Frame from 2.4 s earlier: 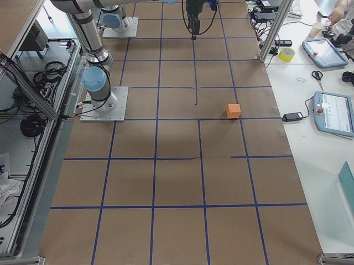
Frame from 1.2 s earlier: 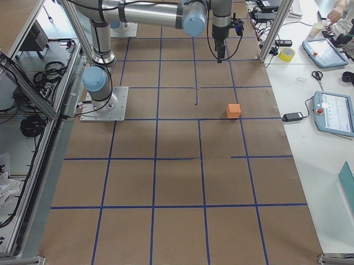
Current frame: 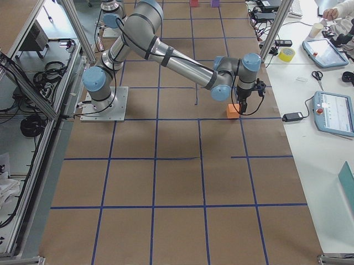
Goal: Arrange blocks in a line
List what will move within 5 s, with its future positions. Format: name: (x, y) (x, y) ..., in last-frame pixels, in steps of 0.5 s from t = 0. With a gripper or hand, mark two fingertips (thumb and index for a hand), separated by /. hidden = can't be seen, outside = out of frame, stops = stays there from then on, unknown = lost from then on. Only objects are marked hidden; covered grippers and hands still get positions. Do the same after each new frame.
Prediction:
orange block: (233, 111) (233, 111) (232, 102) (231, 87) (228, 72) (223, 64) (218, 56) (215, 52) stops
human hand: (325, 14)/(323, 17) (325, 13)/(324, 15) (323, 11)/(322, 13) (320, 10)/(318, 10) (318, 9)/(315, 8) (320, 8)/(317, 8) (322, 7)/(319, 7) (323, 7)/(320, 8) (324, 9)/(321, 10) (324, 11)/(322, 12) (324, 12)/(322, 13)
robot's right gripper: (240, 101)/(241, 113) (236, 104)/(237, 116) (234, 108)/(235, 116) (236, 94)/(237, 101) (228, 67)/(230, 73) (219, 54)/(220, 59) (215, 50)/(216, 56) (216, 50)/(217, 55) (216, 50)/(217, 55) (216, 51)/(217, 56) (217, 47)/(218, 56)

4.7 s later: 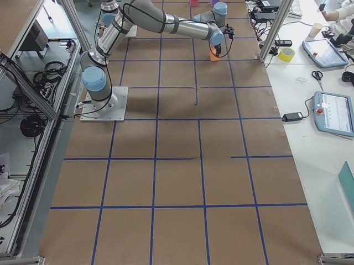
orange block: (216, 54) (216, 54) (216, 54) (216, 54) (216, 54) (216, 54) (216, 54) (216, 54) (216, 54) (217, 48) (218, 40)
robot's left gripper: outside outside outside outside/(194, 5) (204, 12)/(206, 19) (213, 29)/(215, 36) (217, 42)/(218, 50) (216, 49)/(217, 57) (215, 51)/(216, 58) (215, 52)/(216, 58) (217, 46)/(218, 51)
robot's right gripper: (216, 51)/(217, 56) (219, 45)/(221, 54) (221, 42)/(224, 52) (202, 35)/(204, 45) (195, 28)/(197, 39) (194, 29)/(196, 39) (192, 29)/(194, 40) (191, 31)/(193, 41) (190, 32)/(192, 43) stops

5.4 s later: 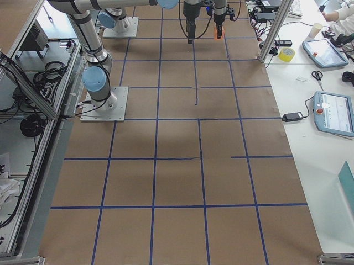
robot's left gripper: (218, 30)/(219, 35) (216, 12)/(217, 16) outside outside outside outside/(205, 1) (204, 1)/(204, 5) stops

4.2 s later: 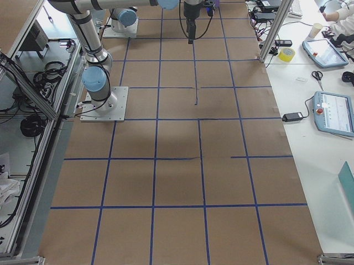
robot's left gripper: (205, 3)/(205, 6) (205, 3)/(205, 6) (205, 3)/(205, 6) (205, 3)/(205, 6) (205, 3)/(205, 6) outside/(205, 5) outside outside outside outside outside

